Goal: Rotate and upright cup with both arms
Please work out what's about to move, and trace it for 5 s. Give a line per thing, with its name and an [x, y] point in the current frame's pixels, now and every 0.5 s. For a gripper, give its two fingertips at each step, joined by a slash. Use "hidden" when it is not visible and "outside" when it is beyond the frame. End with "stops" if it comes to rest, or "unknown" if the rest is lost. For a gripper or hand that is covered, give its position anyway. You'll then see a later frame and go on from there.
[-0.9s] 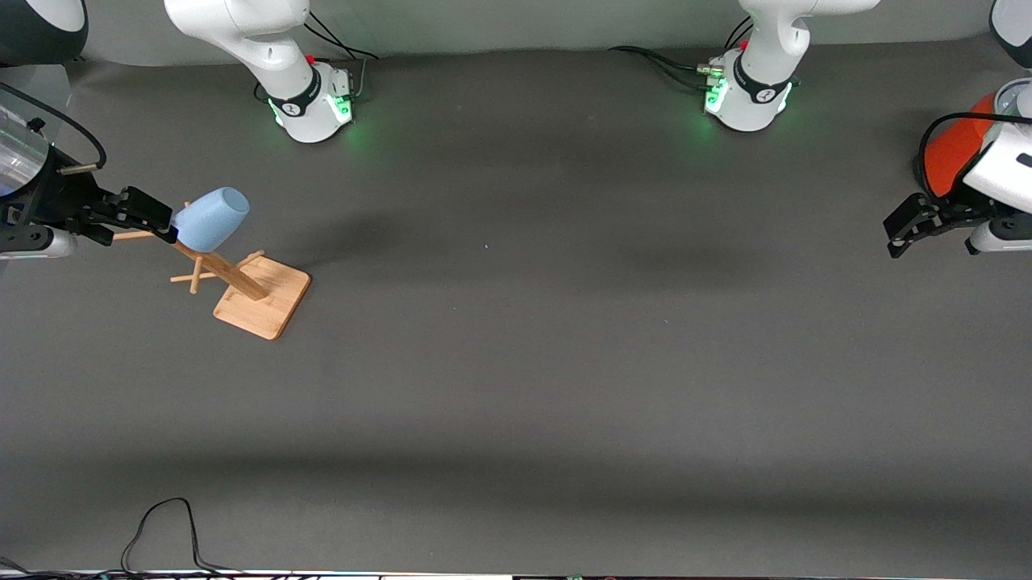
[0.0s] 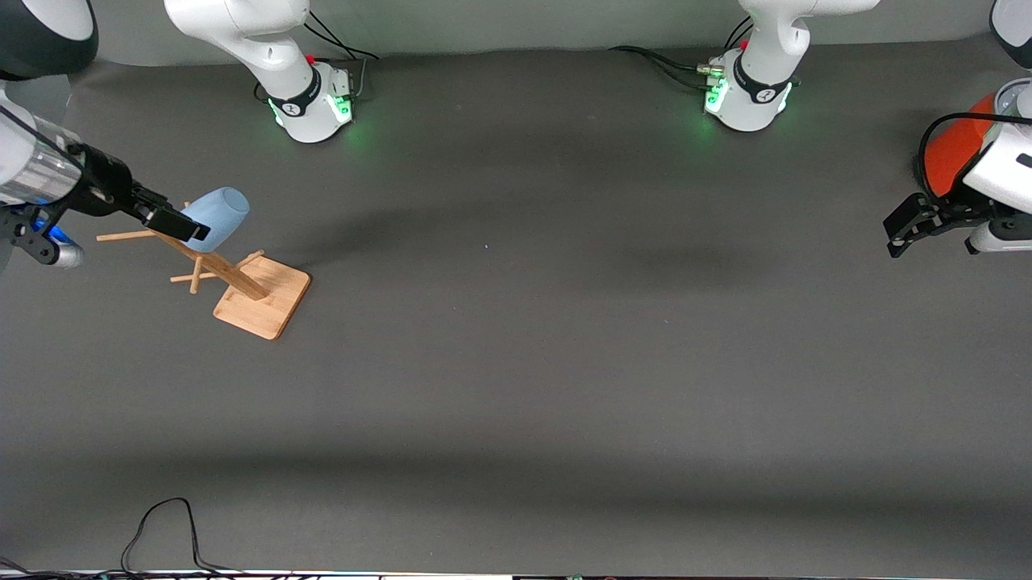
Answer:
light blue cup: [211, 217] [211, 218] [213, 219] [214, 219] [206, 206] [270, 201] [413, 207] [523, 224] [554, 234] [566, 235] [581, 248]
robot's left gripper: [894, 253]/[967, 250] [884, 257]/[955, 255] [888, 257]/[960, 255] [889, 257]/[961, 255] [887, 259]/[958, 256] [886, 258]/[958, 256] [882, 260]/[953, 258] [863, 281]/[933, 281] [850, 310]/[918, 312] [833, 345]/[898, 348] [792, 367]/[854, 373]
robot's right gripper: [165, 205]/[205, 233] [183, 191]/[208, 233] [206, 203]/[225, 243] [218, 206]/[234, 238] [209, 191]/[225, 224] [261, 186]/[274, 221] [412, 184]/[425, 220] [529, 213]/[541, 246] [549, 223]/[559, 251] [551, 220]/[565, 254] [524, 220]/[546, 256]

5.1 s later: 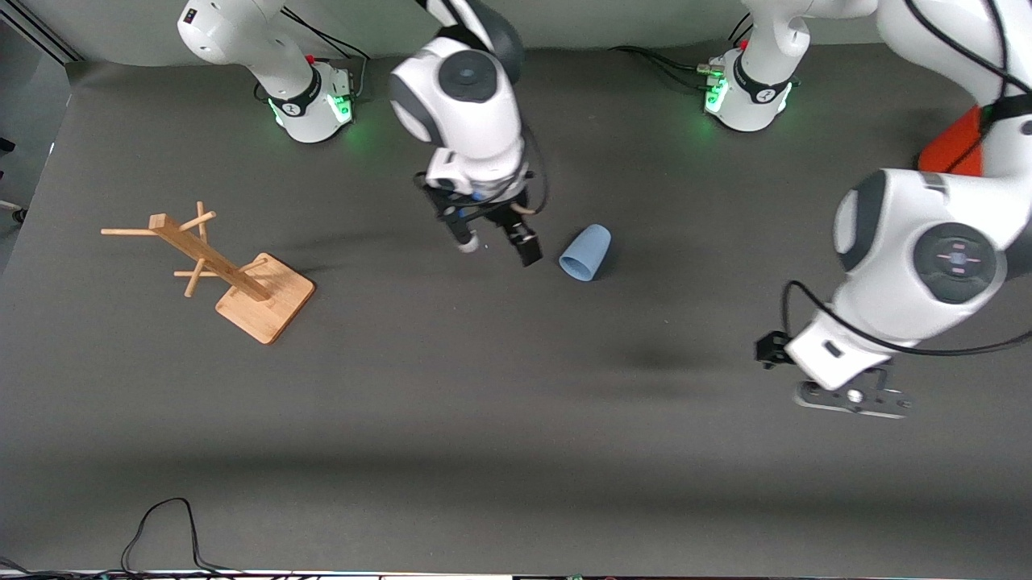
light blue cup: [585, 251] [606, 261] hidden hidden hidden hidden [661, 269] hidden hidden [508, 322] [508, 322]
robot's left gripper: [771, 363]/[832, 370] [650, 315]/[706, 314] [648, 305]/[698, 302] [646, 300]/[691, 297] [650, 295]/[690, 292] [647, 274]/[683, 274] [656, 269]/[666, 269] [629, 258]/[632, 258] [542, 289]/[545, 289] [523, 319]/[525, 318] [519, 322]/[536, 319]
robot's right gripper: [504, 225]/[529, 261] [396, 257]/[432, 289] [276, 270]/[325, 286] [188, 265]/[240, 263] [153, 263]/[210, 259] [167, 261]/[223, 256] [148, 265]/[206, 261] [136, 271]/[194, 268] [130, 257]/[188, 254] [134, 243]/[191, 240] [139, 241]/[195, 238]

